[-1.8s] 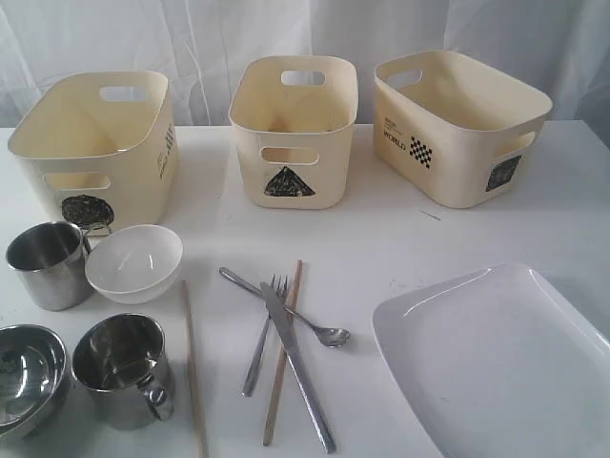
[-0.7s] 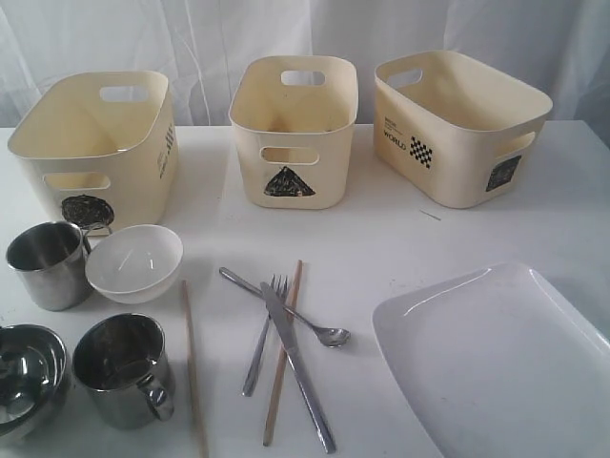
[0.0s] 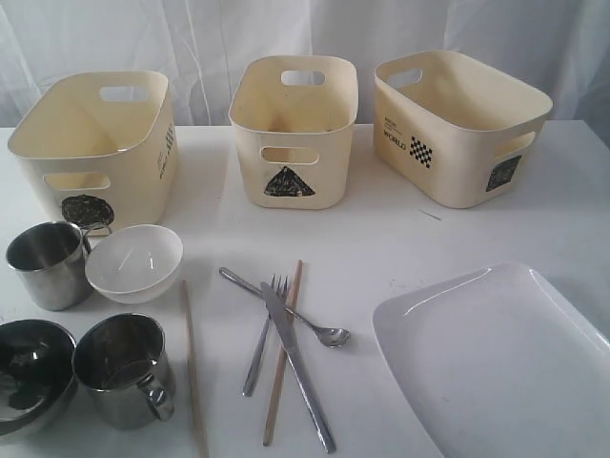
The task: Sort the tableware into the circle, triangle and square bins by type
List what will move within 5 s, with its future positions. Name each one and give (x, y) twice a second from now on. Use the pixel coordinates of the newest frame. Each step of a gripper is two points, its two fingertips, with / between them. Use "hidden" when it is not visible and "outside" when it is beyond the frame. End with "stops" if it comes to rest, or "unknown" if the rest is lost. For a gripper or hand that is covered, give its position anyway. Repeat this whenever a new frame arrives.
steel bowl: (23, 380) (50, 178) (74, 51) (88, 127) (100, 152) (110, 151) (120, 150) stops
steel mug with wire handle: (51, 265) (51, 265) (51, 265) (51, 265) (51, 265) (51, 265) (51, 265) (33, 287) hidden hidden hidden
white bowl: (134, 263) (134, 263) (134, 263) (134, 263) (134, 263) (134, 263) (134, 263) (160, 275) (166, 281) stops
robot's left gripper: outside/(6, 316) outside outside/(91, 3) (80, 9)/(101, 17) outside outside outside/(56, 176) (30, 226)/(42, 227) outside outside (56, 10)/(99, 13)

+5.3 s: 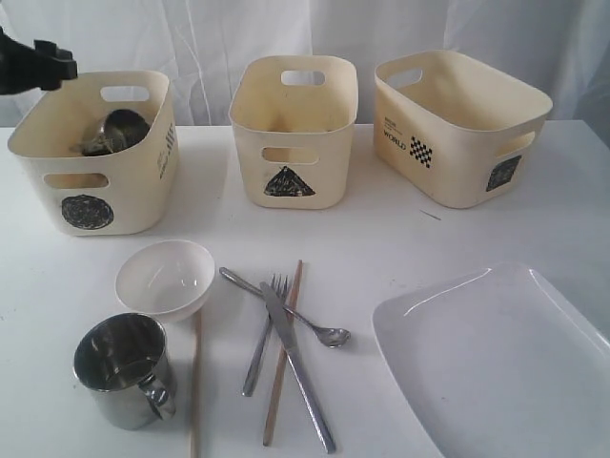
white bowl: (166, 281) (166, 281) (166, 281) (166, 281) (166, 281) (166, 281) (161, 279) (148, 273) (118, 168) (98, 106) (94, 117)
robot's left gripper: outside outside (57, 134)/(60, 133) outside (8, 210)/(13, 210) (69, 163)/(117, 155) (149, 205)/(192, 208) (172, 203)/(183, 203) (88, 82)/(101, 84) outside outside

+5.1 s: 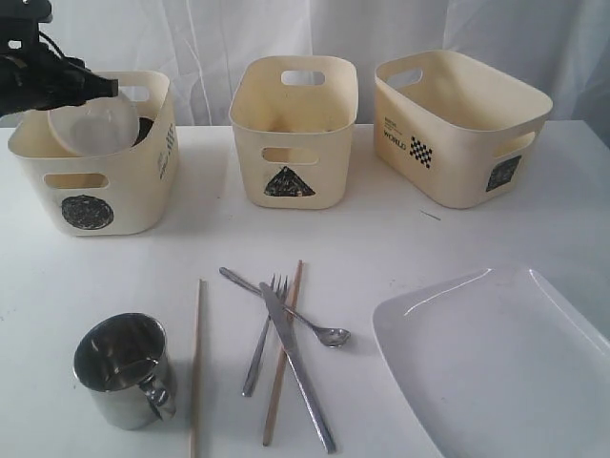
white bowl: (93, 119) (84, 170) stops
steel mug with flat handle: (125, 370) (125, 370) (125, 370) (108, 310) (91, 250) hidden (95, 119) (91, 125) stops
robot's left gripper: outside (13, 51)/(68, 55) (85, 259)/(124, 266) (77, 292)/(104, 306) outside outside outside outside outside outside outside

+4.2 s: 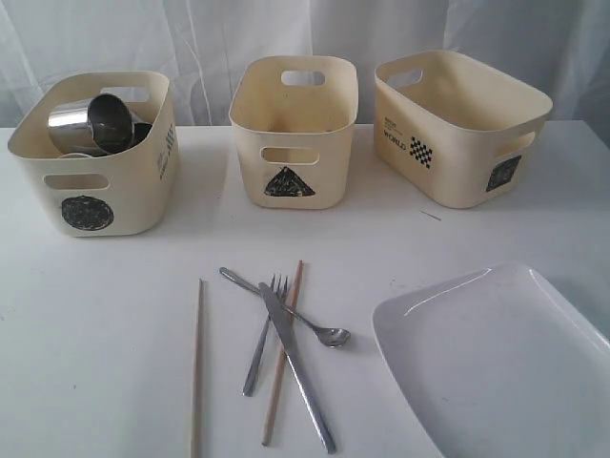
robot's right gripper: outside outside outside outside outside outside outside outside (450, 278)/(450, 278) (274, 362)/(306, 343) (277, 393)/(312, 373)

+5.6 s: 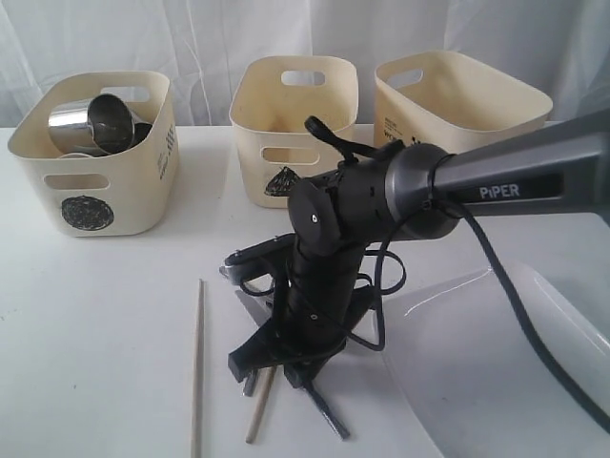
steel knife: (291, 363) (280, 359) (253, 275) (252, 144) (290, 47) (324, 46) hidden hidden hidden hidden hidden
steel spoon: (288, 309) (288, 309) (288, 309) (288, 309) (288, 309) (288, 309) (288, 309) (288, 309) (288, 309) (279, 317) (274, 289)
steel fork: (265, 333) (263, 333) (263, 333) (263, 333) (263, 333) (263, 333) (263, 333) (263, 333) (263, 333) (253, 333) (245, 332)
wooden chopstick: (276, 351) (270, 349) (270, 349) (270, 349) (270, 349) (270, 349) (270, 349) (270, 349) (270, 349) (285, 365) (298, 358)
robot's right gripper: (299, 394)/(309, 387) (284, 378)/(294, 372) (274, 294)/(284, 289) (256, 167)/(263, 170) (286, 66)/(291, 72) (298, 60)/(315, 71) (304, 198)/(304, 198) (270, 269)/(284, 257) (275, 324)/(303, 301) (295, 348)/(298, 345) (286, 299)/(288, 297)

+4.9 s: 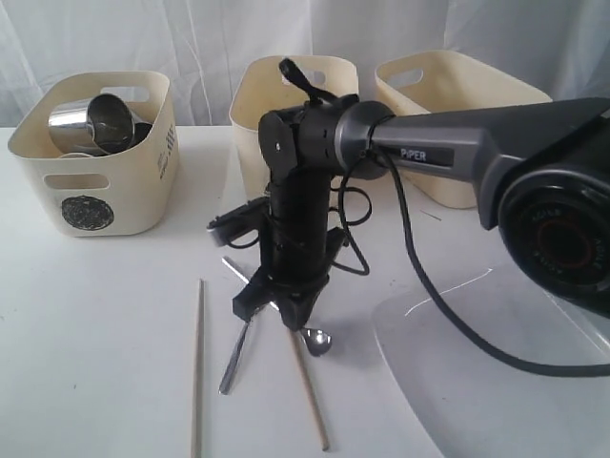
steel spoon: (279, 308) (253, 213) (275, 106) (307, 33) hidden (295, 157) hidden hidden hidden hidden (295, 157)
steel fork: (245, 332) (245, 332) (245, 332) (245, 332) (245, 332) (245, 332) (245, 332) (247, 331) (257, 327) (271, 289) (299, 136)
robot's right gripper: (293, 325)/(295, 323) (266, 235)/(268, 233) (255, 132)/(257, 132) (297, 56)/(299, 57) (293, 81)/(310, 83) (325, 167)/(325, 167) (250, 281)/(251, 281) (218, 333)/(250, 329) (259, 335)/(269, 331) (263, 325)/(268, 323) (265, 193)/(271, 191)

